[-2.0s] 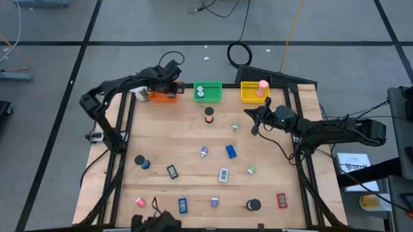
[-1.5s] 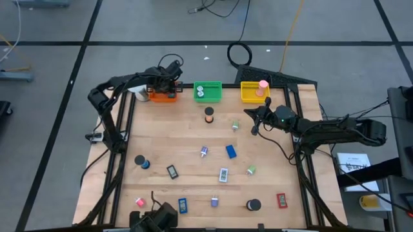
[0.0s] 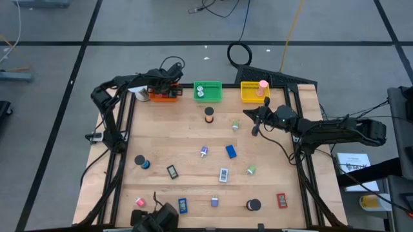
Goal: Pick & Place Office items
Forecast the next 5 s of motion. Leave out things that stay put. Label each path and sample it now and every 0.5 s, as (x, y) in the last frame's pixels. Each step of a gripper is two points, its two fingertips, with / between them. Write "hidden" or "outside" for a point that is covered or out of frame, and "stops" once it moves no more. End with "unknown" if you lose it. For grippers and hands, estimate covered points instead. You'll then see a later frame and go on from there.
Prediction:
orange sand timer with black caps: (209, 115) (209, 115) (209, 115) (209, 115) (209, 115) (210, 115) (212, 116) (214, 117) (218, 122) (221, 125) (221, 125)
robot's left gripper: (161, 91)/(172, 92) (172, 85)/(177, 87) (196, 96)/(197, 97) (193, 110)/(193, 110) (197, 115)/(197, 116) (203, 117)/(204, 120) (208, 113)/(212, 121) (215, 114)/(217, 118) (224, 121)/(225, 125) stops
robot's right gripper: (243, 110)/(243, 110) (243, 110)/(243, 110) (243, 110)/(243, 110) (243, 111)/(243, 111) (238, 122)/(239, 121) (229, 120)/(231, 117) (230, 120)/(231, 117) (230, 120)/(232, 118) (226, 124)/(231, 117) (218, 125)/(224, 116) (217, 123)/(220, 117)

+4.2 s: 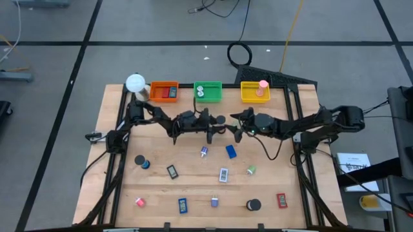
orange sand timer with black caps: (221, 124) (221, 125) (221, 124) (243, 119) (252, 116) (251, 114) (250, 112) (250, 113) hidden hidden hidden
robot's left gripper: (225, 122)/(226, 127) (225, 123)/(226, 128) (225, 122)/(226, 128) (218, 117)/(219, 124) (217, 119)/(217, 121) (209, 116)/(209, 116) stops
robot's right gripper: (224, 124)/(230, 115) (216, 125)/(221, 116) (217, 121)/(221, 116) (245, 113)/(249, 109) (251, 111)/(256, 108) (252, 109)/(257, 105) (246, 110)/(251, 105) (245, 111)/(251, 105) (245, 109)/(252, 102) (250, 99)/(252, 97) (245, 99)/(245, 99)

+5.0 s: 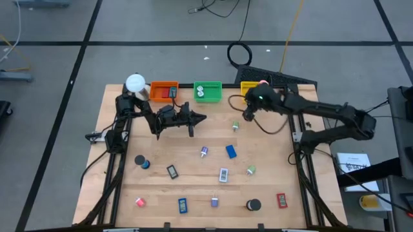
robot's right gripper: (245, 99)/(245, 99) (250, 110)/(251, 107) (253, 113)/(257, 103) (247, 113)/(251, 104) (249, 113)/(250, 103) (249, 120)/(245, 111) (248, 123)/(246, 116) (254, 117)/(252, 110) (256, 121)/(250, 113) (249, 123)/(247, 118) (236, 116)/(238, 110)

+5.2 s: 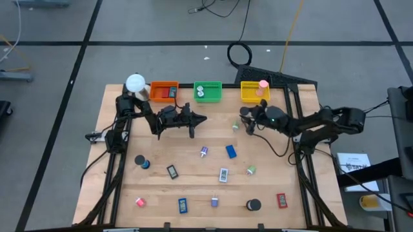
robot's right gripper: (240, 114)/(243, 108) (240, 115)/(244, 109) (241, 114)/(246, 106) (243, 105)/(246, 100) (247, 109)/(250, 106) (243, 116)/(251, 106) (242, 117)/(250, 108) (244, 116)/(249, 110) (246, 105)/(251, 99) (253, 82)/(258, 77) (247, 85)/(251, 79)

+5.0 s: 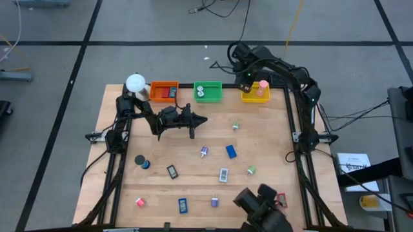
robot's left gripper: (208, 119)/(208, 120) (208, 119)/(208, 120) (208, 119)/(208, 120) (208, 119)/(208, 120) (207, 118)/(208, 119) (210, 118)/(211, 119) (203, 126)/(204, 127) (184, 151)/(185, 151) (175, 180)/(184, 181) (167, 173)/(179, 171) (167, 171)/(177, 169)
robot's right gripper: (247, 85)/(251, 79) (250, 87)/(253, 81) (251, 88)/(253, 81) (253, 86)/(256, 76) (251, 85)/(255, 79) (247, 101)/(248, 101) stops

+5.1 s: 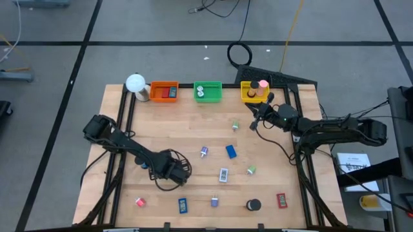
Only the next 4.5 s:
robot's left gripper: (168, 171)/(177, 169) (168, 159)/(174, 159) (167, 112)/(172, 113) (160, 89)/(165, 90) (157, 87)/(162, 88) (157, 89)/(162, 90) (156, 89)/(162, 90) (155, 90)/(162, 91) (155, 90)/(163, 91) (160, 86)/(167, 89)

